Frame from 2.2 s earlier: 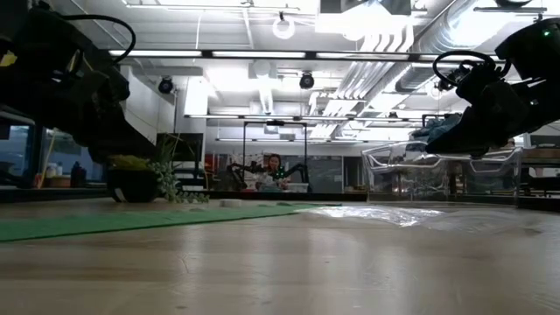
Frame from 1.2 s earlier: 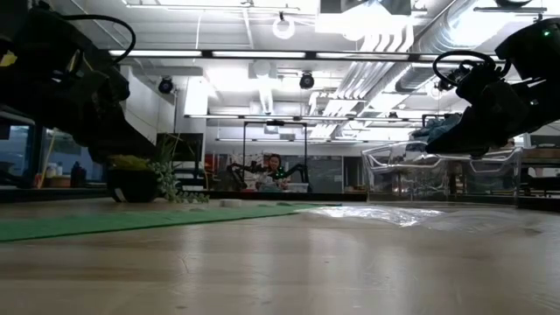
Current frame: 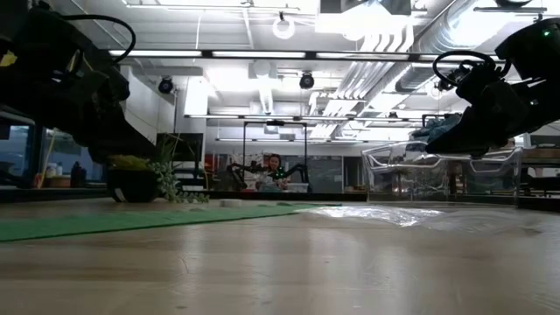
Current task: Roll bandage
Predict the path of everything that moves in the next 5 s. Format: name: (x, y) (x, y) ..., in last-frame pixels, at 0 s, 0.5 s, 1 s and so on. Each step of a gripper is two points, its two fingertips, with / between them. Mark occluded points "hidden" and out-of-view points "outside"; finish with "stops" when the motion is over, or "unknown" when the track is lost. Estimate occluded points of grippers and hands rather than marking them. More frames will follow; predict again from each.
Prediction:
robot's left gripper: (157, 152)/(157, 152) (157, 152)/(157, 152) (157, 152)/(157, 152) (157, 152)/(157, 152) (157, 152)/(157, 152) (157, 152)/(157, 152) (159, 146)/(159, 146) (203, 48)/(203, 47) outside outside outside
robot's right gripper: (426, 150)/(426, 150) (426, 150)/(426, 150) (426, 150)/(426, 150) (427, 150)/(426, 150) (427, 150)/(426, 150) (427, 150)/(427, 150) (426, 150)/(426, 150) (427, 150)/(426, 150) (426, 149)/(426, 149) (405, 2)/(405, 2) (387, 39)/(387, 39)

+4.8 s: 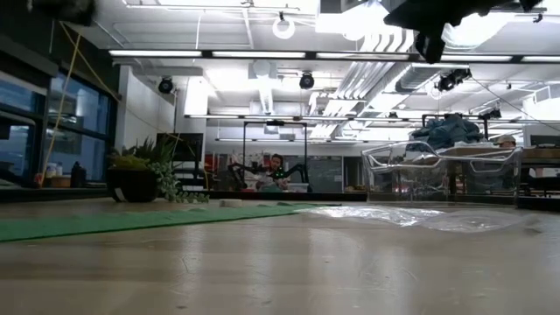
green bandage: (144, 219) (144, 219) (144, 219) (144, 219) (144, 219) (144, 219) (144, 219) (146, 218) (152, 216) (158, 214) (162, 213)
robot's left gripper: outside outside outside outside outside (59, 29)/(59, 29) outside outside (175, 87)/(175, 87) (140, 75)/(140, 75) (164, 144)/(164, 144)
robot's right gripper: (384, 24)/(384, 24) (392, 48)/(392, 48) (389, 48)/(389, 48) (385, 46)/(385, 46) (380, 42)/(380, 42) (380, 41)/(380, 41) (379, 44)/(379, 44) (379, 44)/(379, 44) (379, 44)/(379, 44) (370, 46)/(370, 46) (347, 51)/(347, 51)

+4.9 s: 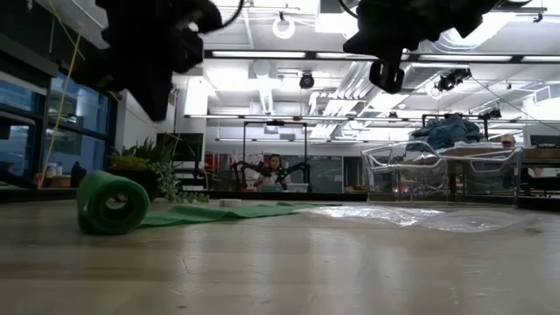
green bandage: (162, 213) (162, 213) (162, 213) (162, 213) (146, 214) (120, 215) (110, 216) (111, 216) (115, 217) (127, 218) (144, 219)
robot's left gripper: (159, 126)/(159, 126) (184, 175)/(184, 175) (176, 142)/(176, 142) (186, 145)/(186, 145) (156, 202)/(156, 202) (24, 185)/(24, 185) outside (147, 172)/(147, 172) (69, 211)/(69, 211) outside outside
robot's right gripper: (346, 49)/(346, 49) (317, 85)/(317, 86) (279, 184)/(279, 184) (284, 213)/(284, 213) (285, 217)/(285, 217) stops

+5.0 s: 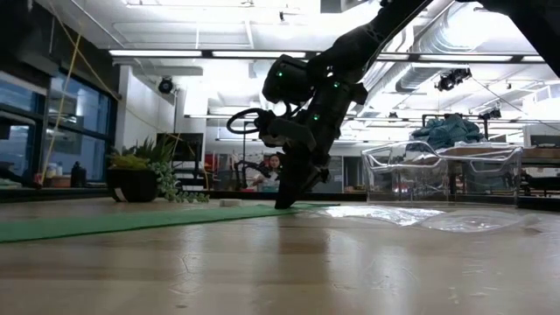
robot's left gripper: outside outside outside outside outside outside outside outside outside (138, 131)/(138, 131) (169, 85)/(169, 85)
robot's right gripper: (286, 218)/(286, 218) (284, 217)/(284, 217) (248, 170)/(248, 170) (216, 181)/(216, 181) (243, 220)/(243, 220) (249, 217)/(249, 217) (239, 192)/(239, 192) (263, 185)/(263, 185) (269, 184)/(269, 184) (273, 156)/(273, 156) (292, 180)/(292, 180)

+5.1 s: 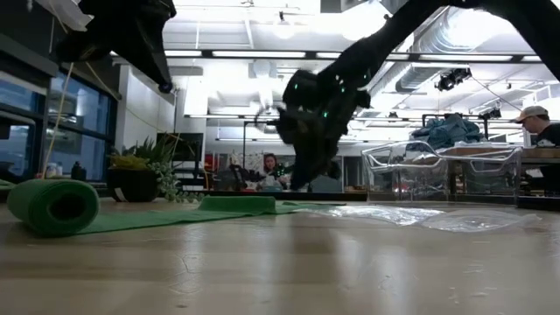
green bandage: (136, 214) (140, 214) (148, 214) (154, 214) (167, 211) (177, 210) (186, 208) (188, 208) (209, 205) (217, 204) (224, 204)
robot's left gripper: (168, 86)/(168, 86) (169, 85)/(169, 85) (143, 81)/(143, 81) outside (84, 192)/(84, 192) (233, 75)/(233, 75) (148, 84)/(148, 84) (94, 207)/(94, 207) (200, 174)/(200, 174) (262, 43)/(262, 43) (156, 140)/(156, 140)
robot's right gripper: (293, 192)/(293, 192) (315, 208)/(315, 208) (314, 187)/(314, 187) (313, 183)/(313, 183) (312, 183)/(312, 183) (313, 180)/(313, 180) (313, 155)/(313, 155) stops

